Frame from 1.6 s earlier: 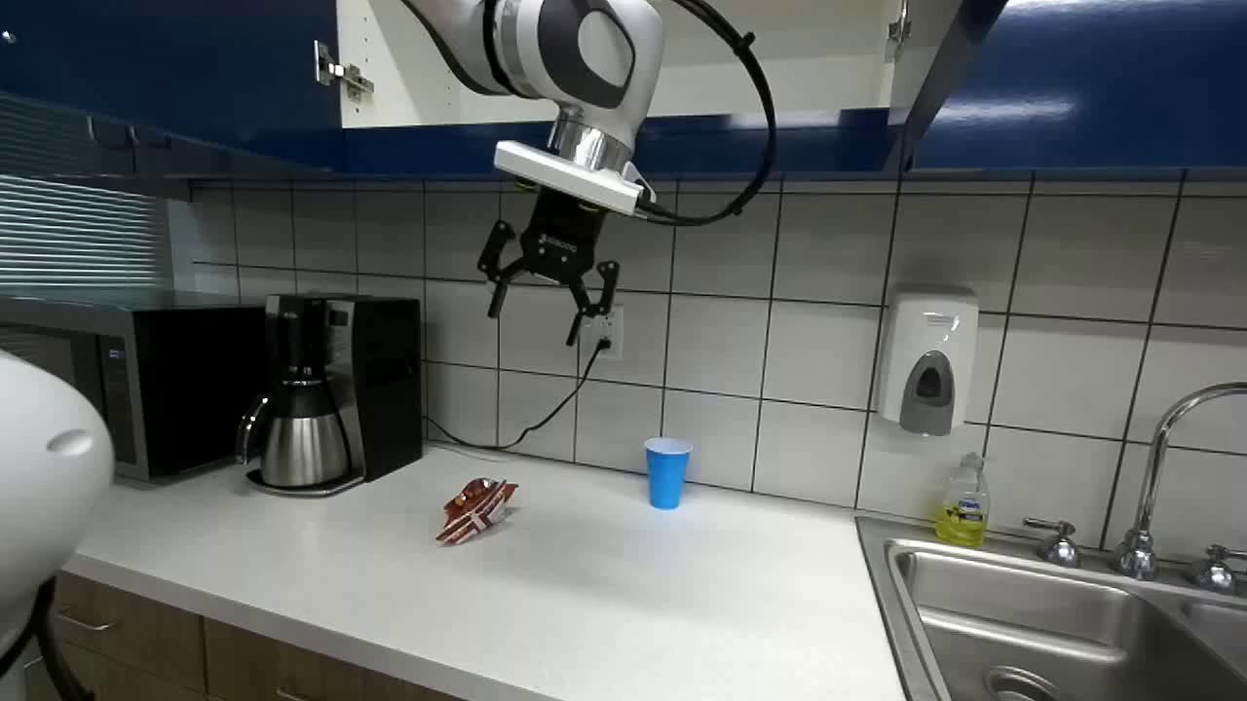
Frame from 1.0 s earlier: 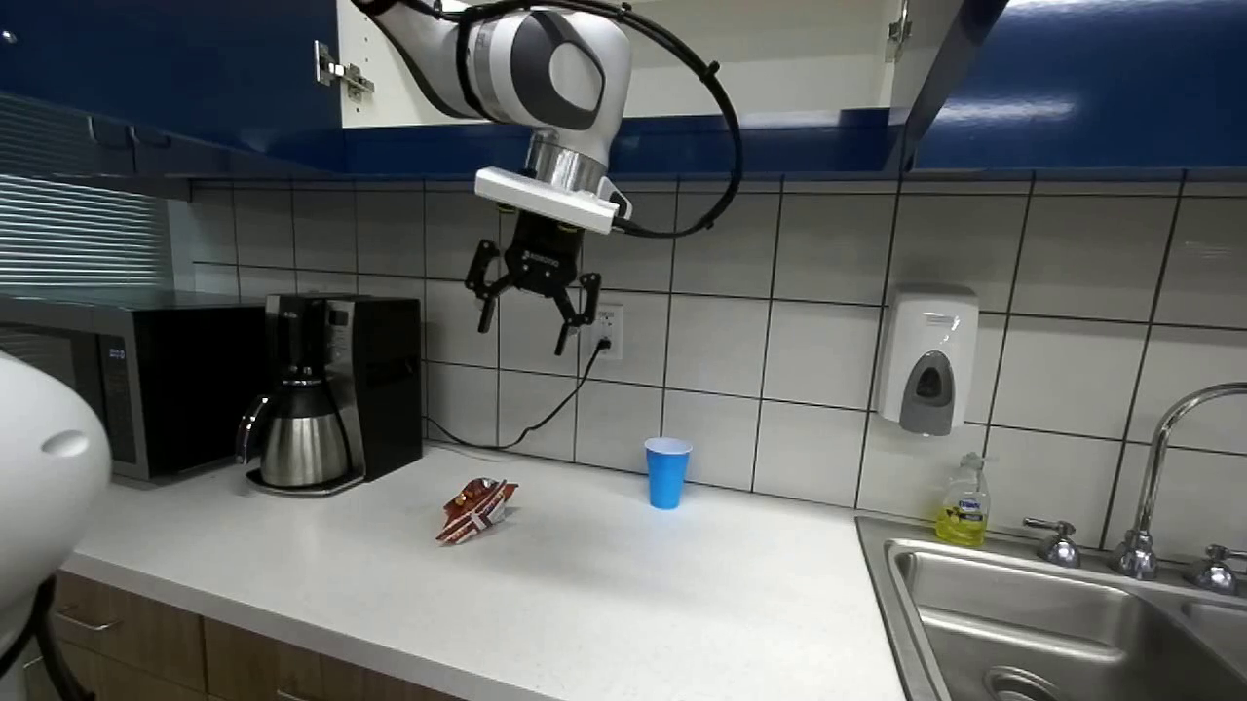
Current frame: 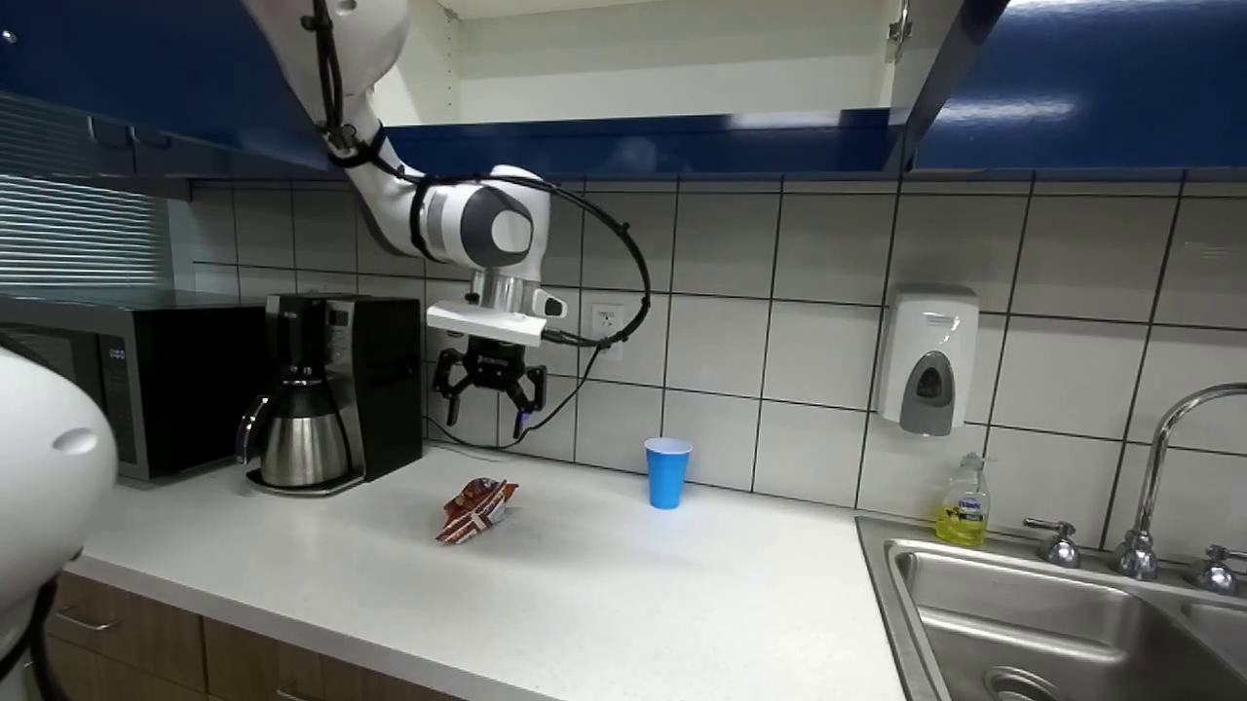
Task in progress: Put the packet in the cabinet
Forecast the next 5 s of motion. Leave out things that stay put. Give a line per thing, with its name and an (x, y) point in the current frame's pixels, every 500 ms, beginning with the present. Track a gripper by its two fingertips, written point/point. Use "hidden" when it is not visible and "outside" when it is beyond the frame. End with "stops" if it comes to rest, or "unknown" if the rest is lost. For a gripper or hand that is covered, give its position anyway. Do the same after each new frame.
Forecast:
gripper: (516, 436)/(455, 426) (506, 453)/(447, 444) (501, 457)/(444, 449) (501, 468)/(443, 460) (506, 470)/(451, 465) (504, 471)/(449, 470) (498, 479)/(444, 478) (495, 479)/(442, 479) (497, 482)/(444, 484) (495, 487)/(448, 488) (480, 495)/(464, 495)

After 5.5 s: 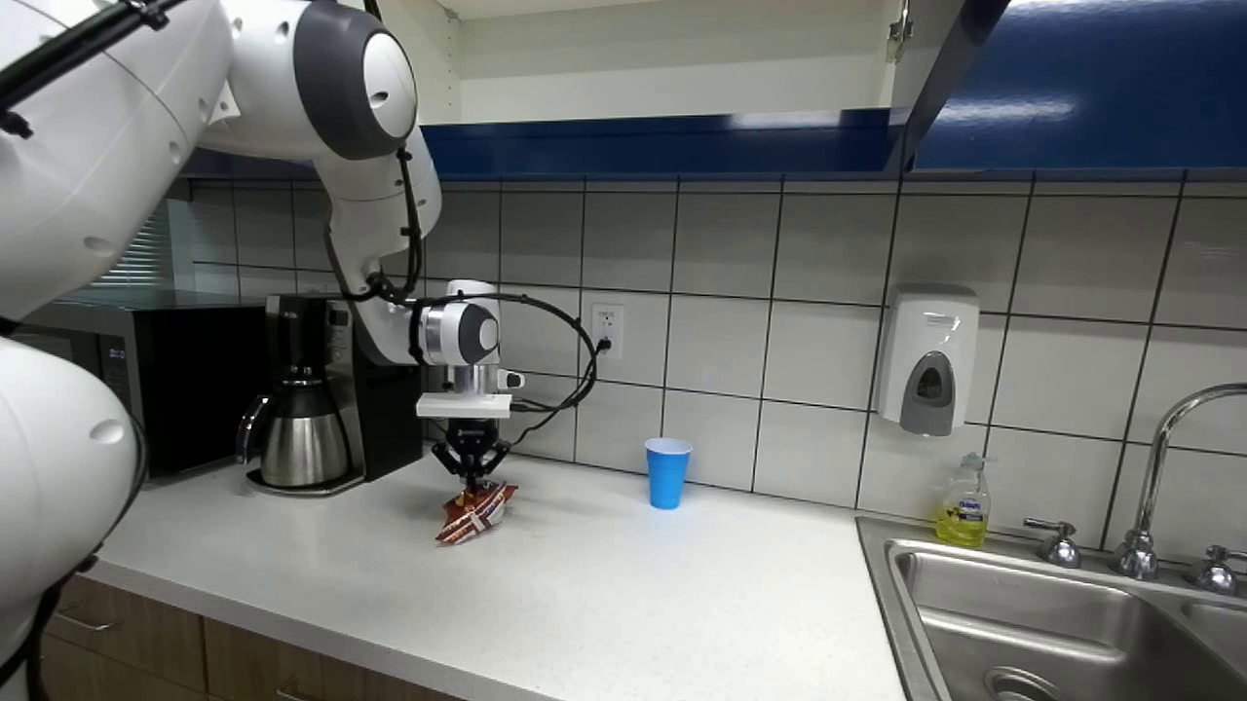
red and white snack packet: (475, 512) (477, 499) (481, 466) (472, 446) (457, 392) (441, 329) (426, 262) (426, 166) (444, 117) (469, 92) (488, 77)
gripper: (473, 497)/(472, 497) (475, 486)/(475, 486) (482, 449)/(481, 449) (475, 429)/(474, 429) (454, 418)/(454, 418) (444, 351)/(444, 351) (428, 237)/(427, 237) (426, 145)/(425, 145) (441, 98)/(440, 98) (468, 74)/(467, 74) (484, 53)/(483, 53)

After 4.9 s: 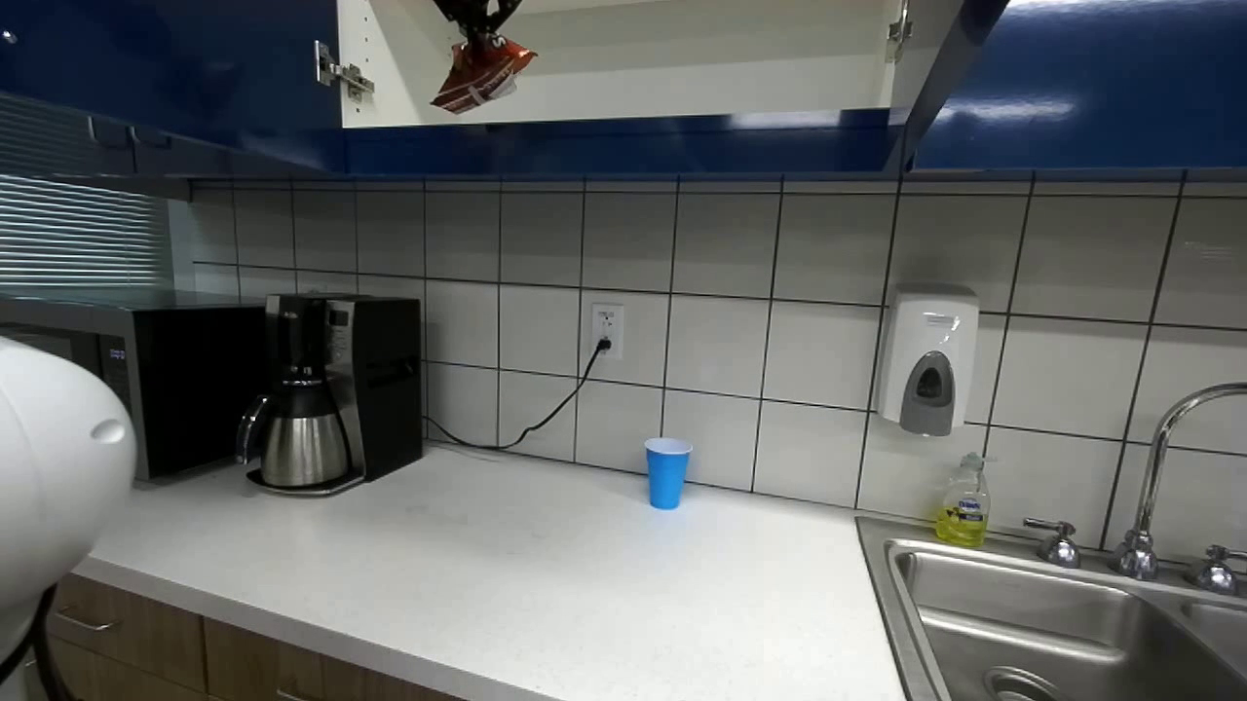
red and white snack packet: (481, 74) (507, 85) (525, 101) (530, 108) stops
gripper: (479, 56)/(479, 56) (505, 68)/(504, 68) (528, 91)/(527, 91) (540, 99)/(526, 94) (556, 85)/(513, 73) (560, 55)/(508, 41) (550, 57)/(495, 42) (536, 70)/(476, 57) (516, 100)/(452, 88) (505, 142)/(437, 129) (495, 202)/(423, 188)

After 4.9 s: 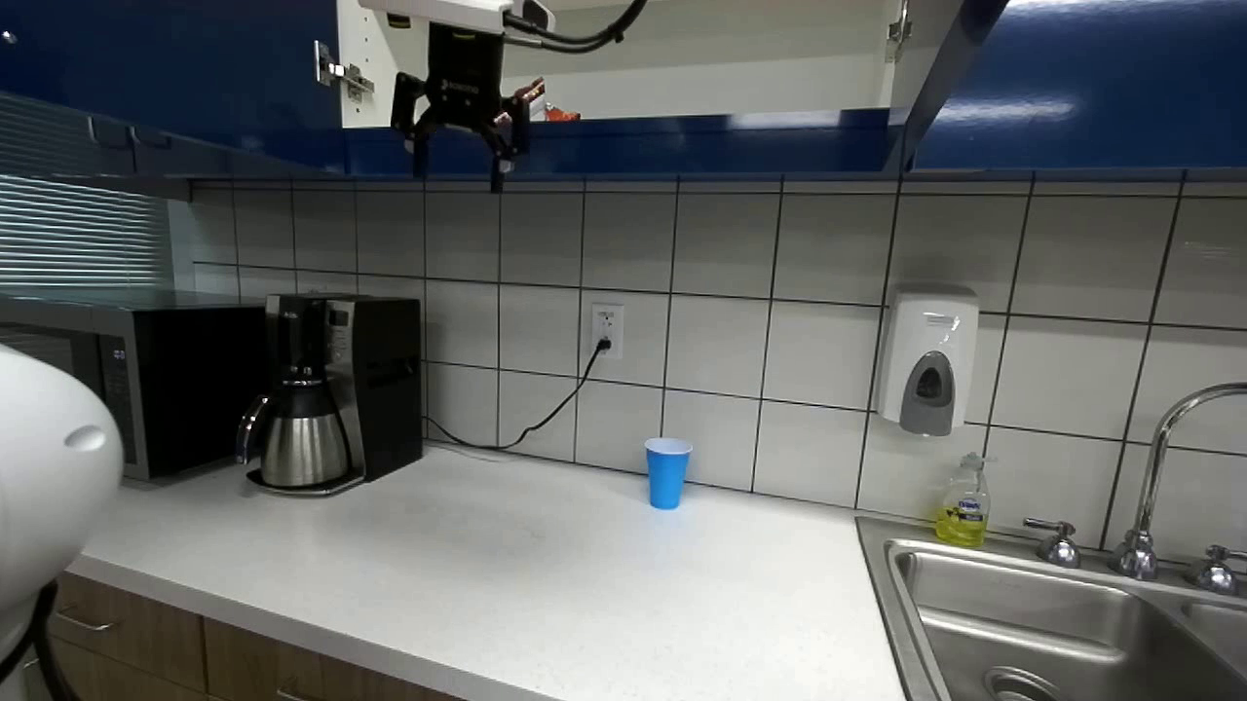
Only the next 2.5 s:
gripper: (497, 193)/(425, 179) (489, 269)/(414, 256) (502, 337)/(424, 330) (515, 372)/(439, 367) (518, 413)/(445, 407) (515, 437)/(444, 429)

